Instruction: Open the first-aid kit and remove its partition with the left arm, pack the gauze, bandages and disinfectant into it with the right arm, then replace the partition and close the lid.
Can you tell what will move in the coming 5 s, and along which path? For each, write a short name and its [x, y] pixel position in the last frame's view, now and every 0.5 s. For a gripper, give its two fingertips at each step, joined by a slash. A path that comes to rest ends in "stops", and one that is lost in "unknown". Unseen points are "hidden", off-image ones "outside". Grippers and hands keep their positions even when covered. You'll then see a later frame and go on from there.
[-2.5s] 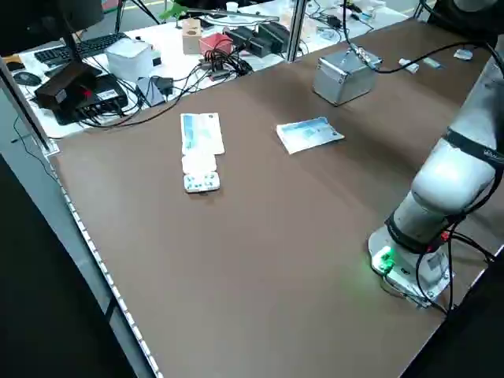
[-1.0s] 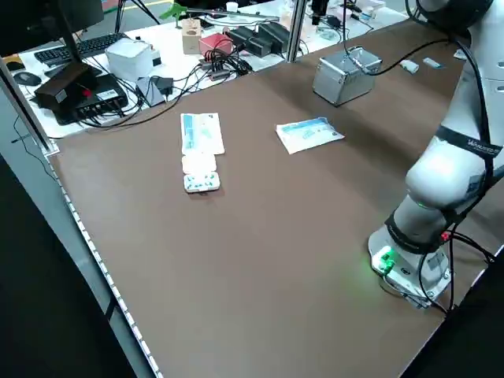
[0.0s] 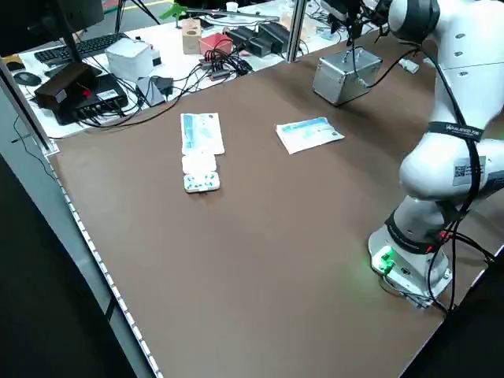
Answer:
left gripper: [332, 34]/[350, 43] [339, 41]/[356, 48] [346, 48]/[362, 54] [350, 52]/[363, 57] [351, 54]/[360, 57] [352, 56]/[357, 57] [352, 56]/[356, 57] [352, 55]/[356, 56] [353, 53]/[357, 55] [354, 52]/[358, 54] [358, 50]/[362, 51]

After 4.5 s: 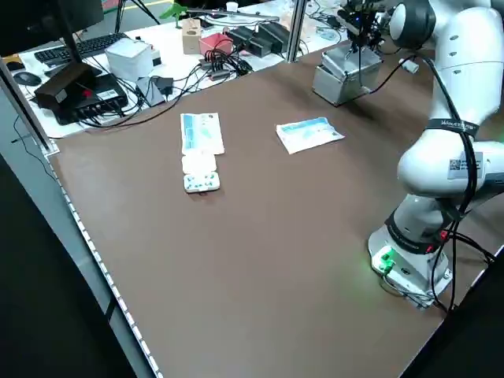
silver first-aid kit with hinged lid: [347, 75] [348, 73] [349, 72] [350, 71] [350, 70] [350, 70] [351, 70] [352, 70] [354, 70] stops
left gripper: [354, 52]/[358, 54] [358, 49]/[362, 51] [363, 49]/[367, 50] [368, 49]/[372, 51] [373, 50]/[377, 52] [377, 52]/[381, 53] [381, 54]/[385, 55] [381, 54]/[392, 60] [371, 54]/[384, 59] [355, 53]/[367, 55] [349, 49]/[362, 50]

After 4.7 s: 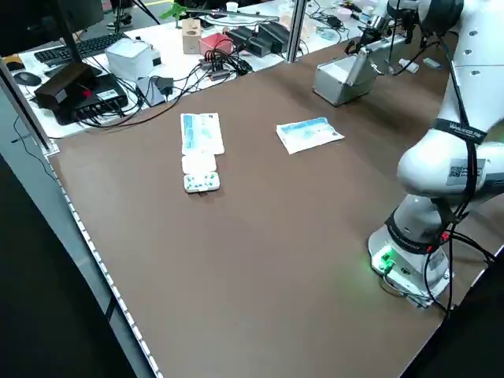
left gripper: [347, 53]/[360, 54] [350, 46]/[365, 47] [353, 39]/[369, 41] [353, 35]/[371, 35] [350, 40]/[366, 30] [347, 50]/[362, 41] [344, 60]/[359, 51] [342, 69]/[355, 61] [342, 76]/[353, 67] [344, 78]/[351, 72] [346, 77]/[349, 75]

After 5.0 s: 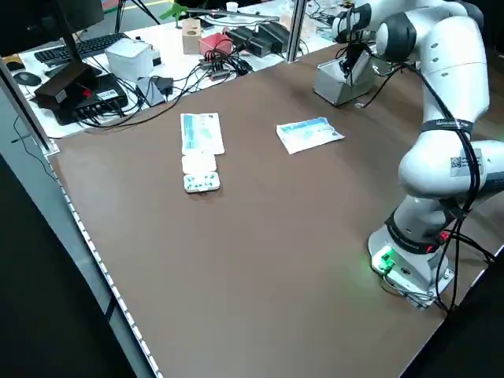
white partition tray: [346, 69] [347, 66] [349, 63] [348, 55] [336, 31] [305, 56] [274, 80] [270, 90] [269, 95] stops
white disinfectant bottle: [409, 66] hidden hidden hidden hidden hidden hidden [344, 77] stops
left gripper: [346, 77]/[349, 75] [348, 72]/[351, 70] [350, 67]/[353, 65] [350, 58]/[353, 56] [338, 35]/[341, 33] [305, 60]/[308, 57] [272, 84]/[275, 82] [267, 95]/[270, 93] [263, 97]/[272, 93] [266, 73]/[283, 70] [279, 27]/[301, 26]
right gripper: [406, 68]/[413, 64] [406, 68]/[413, 64] [406, 68]/[413, 63] [406, 66]/[412, 62] [405, 60]/[411, 55] [380, 58]/[387, 54] [356, 55]/[362, 52] [347, 66]/[355, 62] [346, 67]/[356, 63] [365, 56]/[376, 53] [401, 45]/[412, 42]

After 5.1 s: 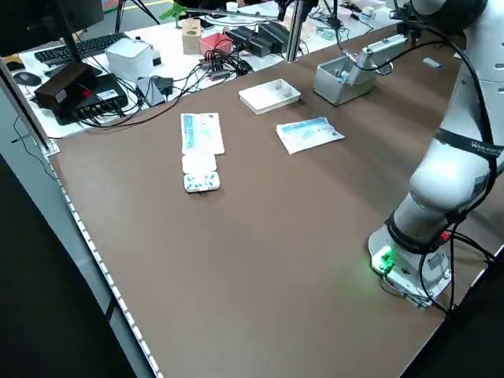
small blue-white bandage pack: [432, 63] [432, 63] [432, 63] [432, 63] [432, 63] [432, 63] [433, 63] [434, 62] [433, 59] [422, 51] [400, 43]
left gripper: [280, 21]/[303, 20] [281, 18]/[305, 16] [282, 15]/[306, 12] stops
right gripper: [406, 43]/[417, 41] [414, 49]/[424, 47] [421, 55]/[432, 52] [426, 60]/[436, 57] [428, 63]/[437, 60] [428, 64]/[437, 61] [431, 64]/[435, 61] [431, 62]/[434, 60] [431, 59]/[434, 56] [419, 49]/[423, 47] [398, 40]/[401, 39]

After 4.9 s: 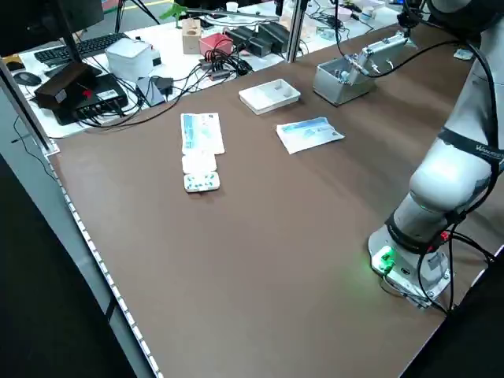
small blue-white bandage pack: [408, 43] [379, 46] [353, 51] [348, 64] [346, 69] [345, 73] stops
left gripper: [279, 16]/[304, 12] [278, 17]/[304, 13] [278, 18]/[303, 14] [278, 19]/[303, 15] [278, 20]/[303, 16] [277, 21]/[302, 17] [278, 22]/[302, 18] [278, 24]/[303, 19] [279, 25]/[304, 21] stops
right gripper: [406, 39]/[409, 38] [378, 43]/[381, 42] [353, 48]/[357, 46] [348, 56]/[356, 58] [353, 50]/[363, 52] [360, 41]/[372, 42] [377, 37]/[390, 36] [408, 40]/[421, 39] [440, 44]/[452, 41] [453, 48]/[465, 44] [456, 52]/[467, 48]

